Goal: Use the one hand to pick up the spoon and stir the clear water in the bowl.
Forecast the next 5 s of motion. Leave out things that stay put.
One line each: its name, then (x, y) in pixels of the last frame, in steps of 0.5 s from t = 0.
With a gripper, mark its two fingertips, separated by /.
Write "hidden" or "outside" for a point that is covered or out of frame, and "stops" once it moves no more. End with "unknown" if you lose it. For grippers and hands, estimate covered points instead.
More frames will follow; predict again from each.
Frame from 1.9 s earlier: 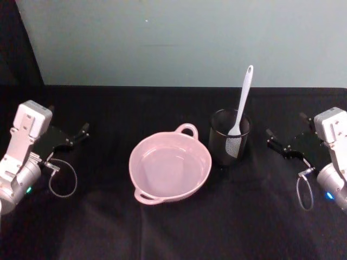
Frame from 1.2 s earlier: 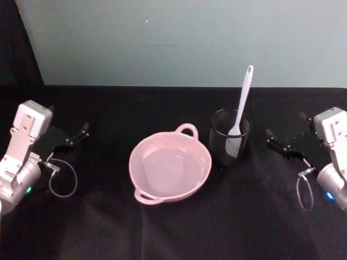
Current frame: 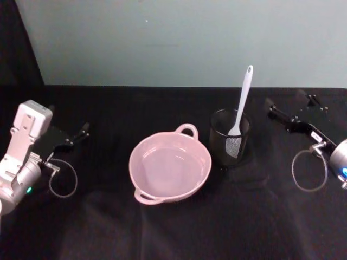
white spatula spoon: (240, 114) (240, 114) (240, 114) (240, 114) (240, 114) (240, 114) (240, 114) (241, 110) (243, 92) (242, 74) (217, 64)
robot's right gripper: (265, 103)/(295, 93) (249, 95)/(275, 90) (240, 87)/(265, 85) (233, 83)/(258, 82) (232, 82)/(257, 81) (237, 82)/(252, 81) (244, 82)/(248, 82) (244, 80)/(247, 79) (247, 58)/(251, 56) (248, 39)/(253, 37) (226, 20)/(230, 18)

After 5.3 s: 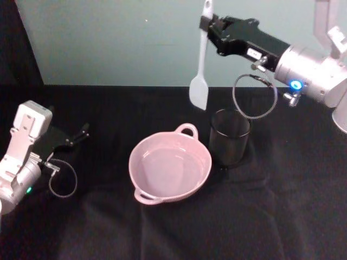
white spatula spoon: (202, 58) (169, 88) (168, 95) (162, 99) (157, 108) (156, 129) (155, 137) (160, 134) (173, 134) (160, 138) (162, 137)
robot's right gripper: (201, 24)/(205, 21) (164, 57)/(168, 55) (163, 62)/(166, 60) (159, 64)/(162, 61) (150, 80)/(153, 76) (149, 103)/(152, 99) (148, 113)/(151, 110) (155, 109)/(158, 106) (168, 110)/(171, 107) (153, 115)/(157, 112) (144, 109)/(147, 106)

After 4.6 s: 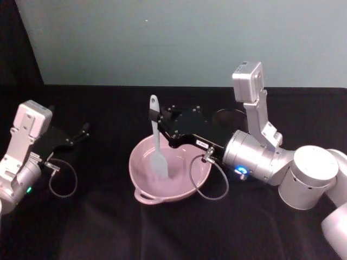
white spatula spoon: (157, 139) (164, 136) (171, 133) (178, 130) (162, 136) (146, 141) (151, 132) (169, 130) (160, 146) (158, 142) (164, 134)
robot's right gripper: (150, 114)/(153, 111) (144, 108)/(148, 105) (156, 98)/(160, 95) (171, 107)/(175, 103) (158, 115)/(161, 111) (138, 119)/(141, 116) (143, 107)/(146, 104) (167, 104)/(170, 101) (154, 124)/(157, 121) (145, 119)/(148, 116) (160, 109)/(164, 106)

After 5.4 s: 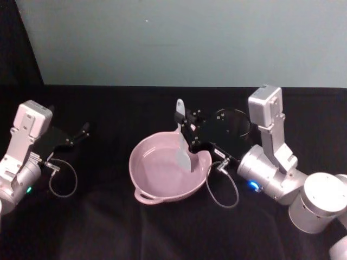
white spatula spoon: (182, 139) (177, 137) (172, 135) (175, 137) (184, 140) (180, 136) (177, 133) (171, 137) (161, 149) (150, 142) (154, 148)
robot's right gripper: (177, 116)/(180, 113) (164, 127)/(167, 124) (153, 121)/(156, 118) (175, 109)/(178, 106) (172, 125)/(176, 122) (142, 121)/(146, 118) (154, 108)/(158, 105) (171, 114)/(175, 111) (149, 130)/(152, 126) (145, 114)/(148, 110) (171, 113)/(174, 110)

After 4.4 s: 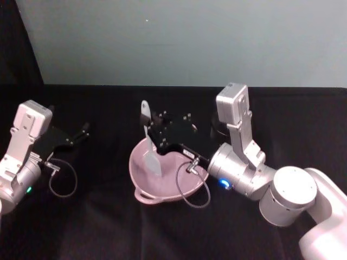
white spatula spoon: (150, 141) (153, 147) (157, 153) (160, 156) (160, 144) (167, 136) (175, 129) (180, 114) (185, 97) (194, 85) (209, 78)
robot's right gripper: (143, 118)/(146, 114) (165, 112)/(168, 109) (174, 124)/(178, 121) (144, 137)/(147, 133) (147, 118)/(150, 115) (168, 116)/(172, 113) (169, 103)/(172, 100) (171, 86)/(175, 83) (177, 65)/(182, 62) (188, 50)/(192, 47) (208, 43)/(212, 40)

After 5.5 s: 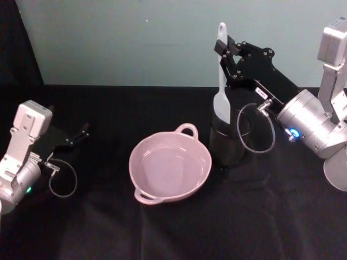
white spatula spoon: (222, 78) (230, 81) (235, 91) (242, 100) (245, 108) (247, 116) (248, 120) (248, 122) (249, 120) stops
robot's right gripper: (218, 46)/(223, 43) (227, 49)/(232, 47) (234, 60)/(238, 58) (245, 69)/(249, 67) (259, 78)/(263, 78) (261, 87)/(265, 87) (262, 93)/(265, 94) (260, 93)/(266, 93) (252, 91)/(272, 92) (250, 93)/(279, 94) (253, 106)/(283, 103)

